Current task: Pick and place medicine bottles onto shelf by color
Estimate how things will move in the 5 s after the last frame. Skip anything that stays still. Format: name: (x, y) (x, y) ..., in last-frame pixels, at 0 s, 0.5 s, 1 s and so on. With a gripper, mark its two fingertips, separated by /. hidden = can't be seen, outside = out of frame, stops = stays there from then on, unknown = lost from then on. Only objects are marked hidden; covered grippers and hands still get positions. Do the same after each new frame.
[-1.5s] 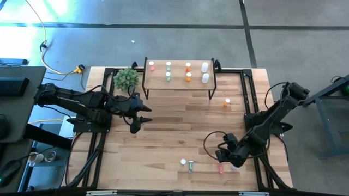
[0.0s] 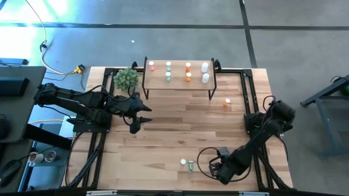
pink medicine bottle: hidden hidden hidden hidden (179, 138) (169, 132) (168, 130) stops
robot's left gripper: (152, 111)/(152, 120) (152, 111)/(152, 120) (152, 112)/(152, 120) (152, 115)/(151, 123) (151, 119)/(150, 128) (158, 123)/(157, 131) (165, 124)/(164, 133) (168, 123)/(167, 131) (168, 127)/(166, 134) stops
robot's right gripper: (220, 170)/(225, 168) (220, 170)/(225, 169) (219, 168)/(221, 167) (202, 162)/(204, 160) (181, 143)/(182, 140) (171, 137)/(172, 135) (170, 134)/(171, 132) stops

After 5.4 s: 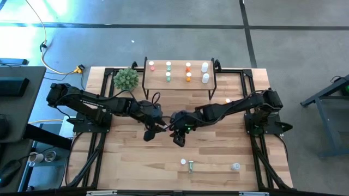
pink medicine bottle: (167, 128) (167, 127) (161, 115) (152, 87) (150, 70) (152, 70) hidden hidden hidden hidden hidden
robot's left gripper: (166, 126)/(166, 130) (165, 123)/(165, 127) (159, 113)/(160, 117) (149, 83)/(151, 87) (146, 69)/(148, 72) (149, 72)/(151, 75) stops
robot's right gripper: (170, 135)/(172, 130) (173, 129)/(175, 122) (180, 115)/(182, 108) (185, 105)/(187, 99) (186, 97)/(190, 91) stops

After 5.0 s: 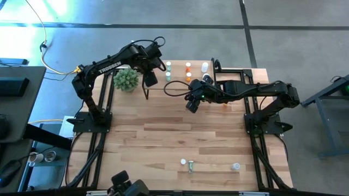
robot's left gripper: (149, 71)/(151, 77) (149, 71)/(151, 77) (150, 71)/(152, 76) (152, 65)/(154, 70) (145, 68)/(147, 74) (146, 82)/(148, 87) (153, 94)/(155, 100) (156, 92)/(157, 98) (156, 91)/(157, 97) (157, 91)/(159, 97) (160, 101)/(159, 107)
robot's right gripper: (187, 95)/(191, 89) (187, 95)/(191, 89) (187, 95)/(191, 89) (188, 95)/(191, 89) (189, 96)/(193, 90) (192, 97)/(196, 92) (201, 103)/(205, 97) (209, 119)/(213, 113) (213, 134)/(216, 128) (225, 156)/(228, 150) (236, 170)/(238, 163)

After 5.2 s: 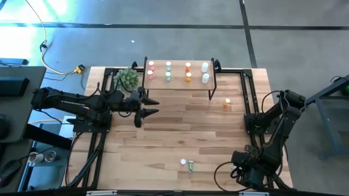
white medicine bottle: (236, 167) hidden hidden hidden hidden hidden hidden hidden (208, 129) (207, 113) (206, 97)
robot's left gripper: (159, 104)/(159, 110) (159, 107)/(159, 114) (159, 107)/(159, 114) (159, 108)/(159, 114) (159, 107)/(159, 114) (159, 107)/(159, 114) (159, 108)/(159, 115) (157, 105)/(157, 112) (156, 106)/(157, 112) (156, 98)/(158, 104) (153, 88)/(156, 93)
robot's right gripper: (237, 171)/(239, 164) (240, 172)/(241, 164) (239, 169)/(240, 162) (237, 169)/(238, 162) (236, 169)/(237, 162) (236, 169)/(237, 165) (233, 167)/(234, 163) (219, 153)/(220, 149) (210, 129)/(211, 126) (207, 107)/(209, 104) (209, 86)/(212, 83)

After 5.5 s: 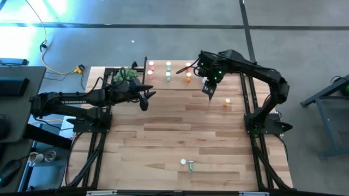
robot's right gripper: (208, 87)/(210, 83) (208, 85)/(209, 82) (207, 82)/(209, 78) (207, 84)/(209, 80) (208, 82)/(210, 79) (206, 84)/(208, 81) (205, 84)/(207, 80) (203, 83)/(206, 80) (203, 84)/(206, 79) (204, 83)/(207, 78) (206, 81)/(209, 76)

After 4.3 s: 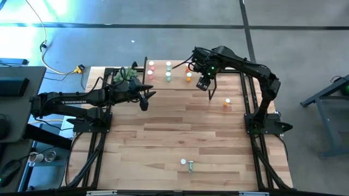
robot's left gripper: (153, 87)/(156, 92) (153, 87)/(156, 92) (153, 87)/(156, 92) (154, 88)/(156, 93) (154, 88)/(156, 93) (154, 88)/(156, 93) (154, 88)/(156, 93) (154, 88)/(156, 93) (151, 82)/(154, 88) (149, 80)/(153, 86) (150, 79)/(153, 85)
robot's right gripper: (203, 84)/(206, 79) (205, 82)/(208, 77) (207, 79)/(211, 74) (215, 87)/(219, 81) (220, 99)/(225, 95) (222, 108)/(227, 106) (221, 109)/(226, 108) (220, 113)/(224, 112) (221, 111)/(226, 111) (220, 108)/(225, 108) (221, 106)/(226, 106)

